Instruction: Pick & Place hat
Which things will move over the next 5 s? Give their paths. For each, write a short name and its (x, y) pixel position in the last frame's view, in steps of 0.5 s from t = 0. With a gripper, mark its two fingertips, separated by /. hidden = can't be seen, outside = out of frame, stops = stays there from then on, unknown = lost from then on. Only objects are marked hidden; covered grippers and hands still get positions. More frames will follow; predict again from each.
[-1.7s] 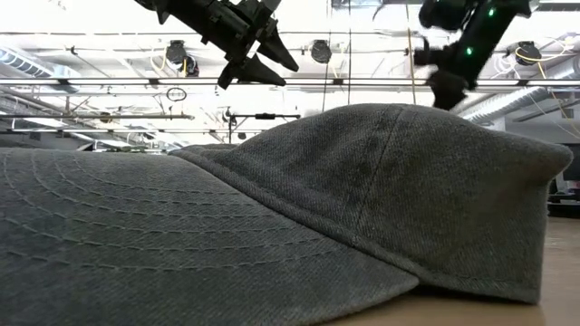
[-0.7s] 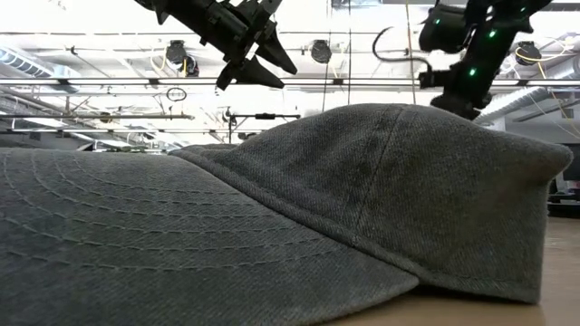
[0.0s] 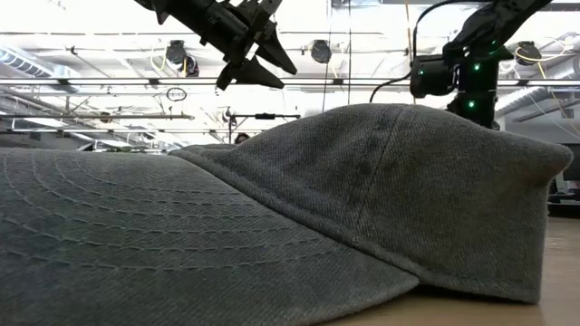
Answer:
dark olive cap: (23, 179) (23, 179) (23, 179) (23, 179) (23, 179) (23, 179) (23, 180) (23, 181) hidden (43, 161) (116, 86)
robot's left gripper: (284, 84)/(296, 70) (284, 84)/(296, 70) (284, 84)/(296, 70) (283, 86)/(294, 72) (280, 62)/(272, 39) (95, 54)/(83, 20) (9, 118)/(5, 101) outside (32, 193)/outside (24, 190)/(22, 189) (116, 62)/(116, 62)
robot's right gripper: (471, 165)/(471, 165) (434, 125)/(434, 125) (441, 170)/(441, 170) (433, 144)/(433, 144) (403, 64)/(403, 64) (396, 57)/(396, 57) (394, 40)/(394, 40) stops

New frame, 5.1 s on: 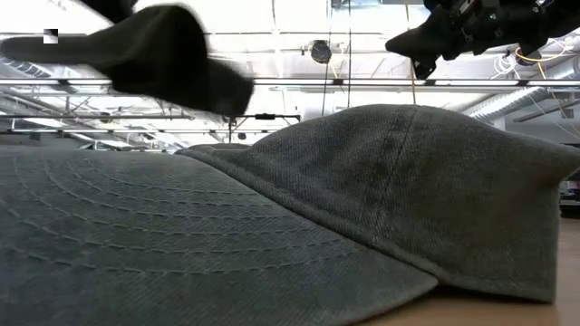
dark olive cap: (140, 62) (245, 32) (274, 20) (274, 24) (274, 27) (285, 32) (350, 49) (399, 61) (415, 80) (422, 110) hidden
robot's left gripper: (144, 38)/(143, 38) (242, 4)/(242, 4) outside (272, 0)/(272, 1) (272, 5)/(272, 5) (273, 5)/(273, 5) outside outside outside stops
robot's right gripper: (393, 41)/(393, 41) (360, 21)/(353, 49) outside/(337, 16) outside/(325, 19) (327, 6)/(324, 33) outside (369, 18)/(369, 18) (390, 39)/(390, 39) (402, 67)/(402, 67) (395, 86)/(395, 86) (414, 118)/(414, 118)

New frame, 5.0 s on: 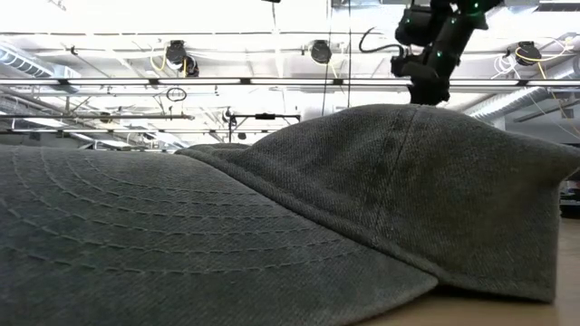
robot's left gripper: outside outside outside outside (279, 0)/outside (279, 1)/outside (278, 1)/outside (278, 1)/outside (278, 2)/outside (278, 2)/outside (267, 21)/(267, 19)
robot's right gripper: (414, 118)/(414, 118) (426, 136)/(427, 135) (409, 100)/(418, 102) (392, 105)/(392, 105) (429, 157)/(429, 157) (434, 161)/(434, 161) (418, 136)/(418, 136) (429, 181)/(429, 181) (408, 128)/(408, 128) (398, 28)/(398, 28) outside

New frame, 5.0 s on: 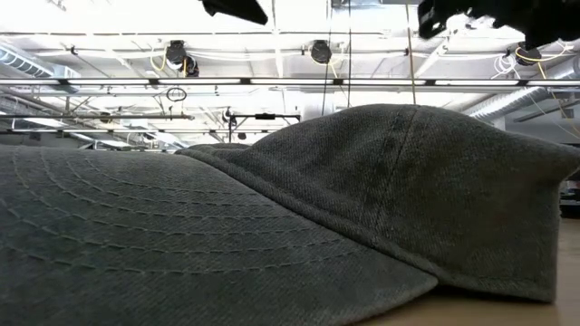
gray denim baseball cap: (292, 219) (292, 219) (288, 220) (268, 225) (185, 218) (127, 198) stops
robot's left gripper: (267, 21)/(267, 19) (246, 28)/(247, 20) (186, 79)/(181, 64) (168, 136)/(164, 132) (68, 206)/(67, 205) (81, 142)/(81, 142) (3, 139)/(6, 137) (85, 137)/(90, 121) (189, 108)/(185, 87) (193, 128)/(180, 111) (180, 151)/(169, 143)
robot's right gripper: outside outside outside outside outside outside outside outside stops

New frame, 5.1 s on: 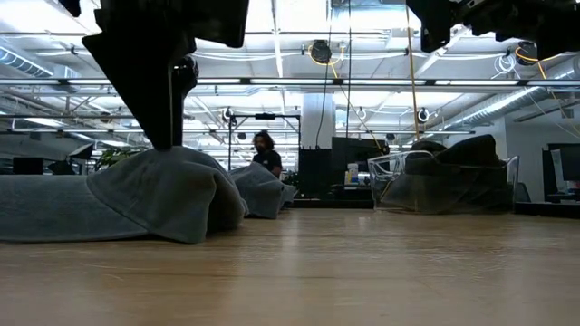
robot's left gripper: (174, 153)/(163, 147) (173, 177)/(162, 177) (168, 202)/(154, 207) (168, 202)/(153, 207) (167, 202)/(154, 207) (167, 202)/(154, 207) (160, 206)/(159, 206) (159, 206)/(159, 206) (159, 206)/(158, 206) (160, 206)/(158, 206) (166, 190)/(166, 190)

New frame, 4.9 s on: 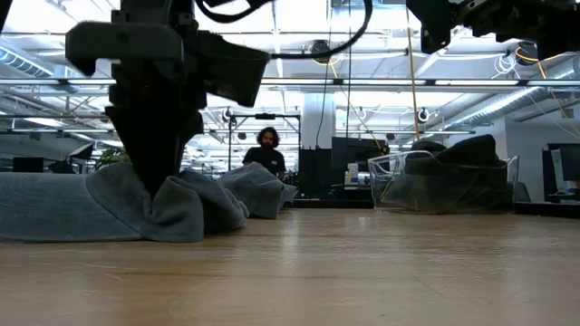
gray denim baseball cap: (122, 203) (143, 150) (140, 81) (170, 52) (206, 60) (219, 63) (227, 60) (227, 59) (229, 59) stops
robot's left gripper: (160, 202)/(159, 202) (184, 113)/(183, 112) (174, 48)/(174, 48) (201, 16)/(201, 15) (241, 10)/(240, 10) (249, 10)/(248, 10) outside outside outside outside outside
robot's right gripper: outside outside outside outside/(412, 0) outside/(402, 17) (379, 65)/(372, 61) (339, 65)/(338, 48) (312, 36)/(314, 22) outside (316, 16)/(316, 1) (317, 7)/outside

